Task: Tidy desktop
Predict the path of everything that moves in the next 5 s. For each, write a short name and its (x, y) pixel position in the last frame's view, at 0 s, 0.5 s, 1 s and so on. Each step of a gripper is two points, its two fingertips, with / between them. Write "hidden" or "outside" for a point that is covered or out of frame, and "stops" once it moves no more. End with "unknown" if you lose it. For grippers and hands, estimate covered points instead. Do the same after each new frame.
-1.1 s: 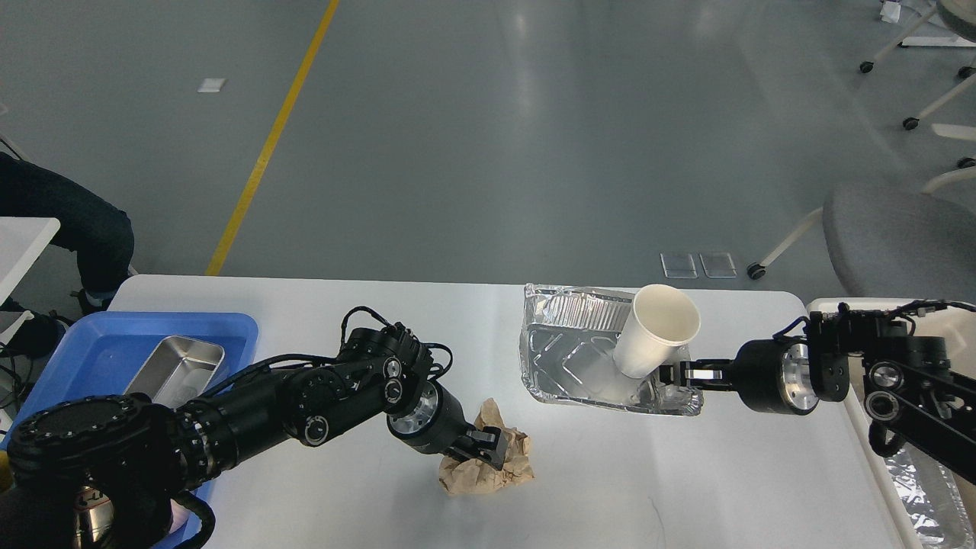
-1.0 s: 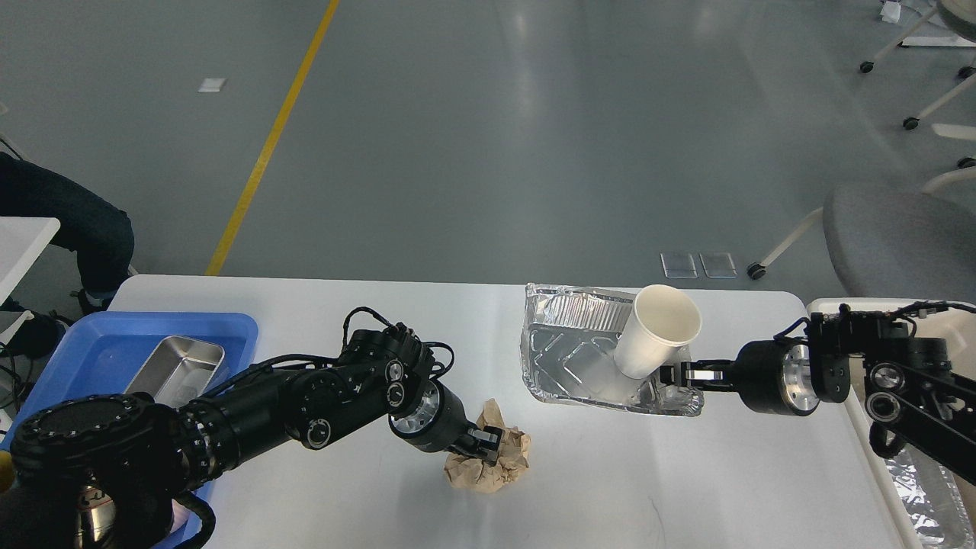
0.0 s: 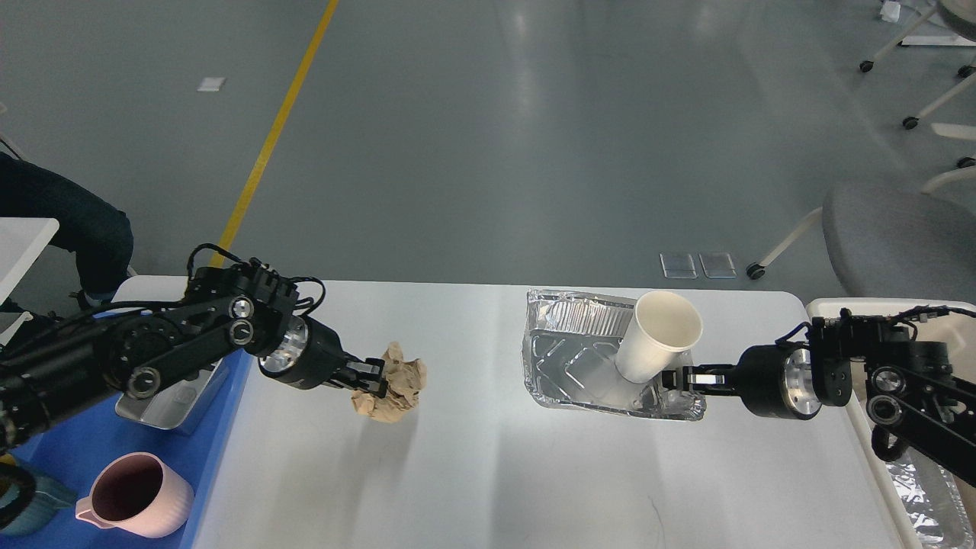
crumpled brown paper: (390, 384) (338, 240) (360, 54) (495, 58) (590, 269) (588, 309) (598, 334) (613, 320) (667, 286) (810, 255) (903, 291)
aluminium foil tray: (608, 355) (611, 349) (615, 347) (615, 343) (613, 337) (615, 336) (620, 335) (636, 319) (689, 284) (821, 252) (910, 291)
white paper cup: (657, 335) (660, 329) (663, 325) (662, 322) (663, 315) (668, 313) (679, 310) (690, 297) (750, 280) (899, 284) (962, 320)
robot's left gripper: (361, 383)/(361, 383) (256, 167)/(256, 167) (414, 2)/(413, 3) (590, 188)/(589, 188) (574, 268)/(573, 267) (605, 293)/(562, 285) (614, 275)/(553, 270) (598, 11)/(571, 90) (348, 44)/(396, 106) (310, 134)/(361, 182) (313, 148)/(363, 196)
robot's right gripper: (659, 371)/(659, 371) (663, 368)/(663, 368) (665, 365)/(665, 365) (665, 359)/(665, 359) (663, 353)/(663, 353) (666, 351)/(666, 351) (675, 349)/(675, 349) (685, 343)/(685, 343) (733, 289)/(733, 289) (848, 297)/(848, 297) (955, 373)/(955, 373)

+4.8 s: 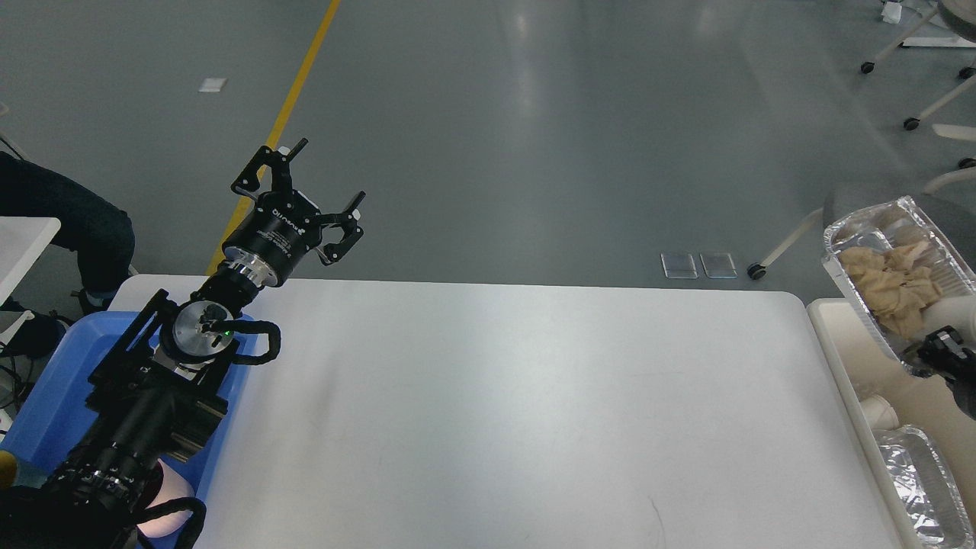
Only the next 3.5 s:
crumpled brown paper: (894, 282) (924, 312) (955, 341) (955, 378) (898, 461) (901, 464) hidden hidden
aluminium foil tray: (901, 282) (929, 312) (956, 341) (957, 385) (912, 468) stops
white paper cup: (962, 320) hidden hidden hidden (924, 482) stops
robot's left gripper: (313, 144)/(363, 192) (308, 152)/(357, 200) (298, 152)/(347, 200) (297, 156)/(346, 204) (293, 155)/(342, 204) (263, 136)/(313, 186) (297, 142)/(347, 191) (328, 182)/(377, 226)
robot's right gripper: (925, 347)/(925, 347) outside outside outside outside (952, 180)/(927, 241) (761, 171)/(710, 217) (683, 179)/(628, 217)

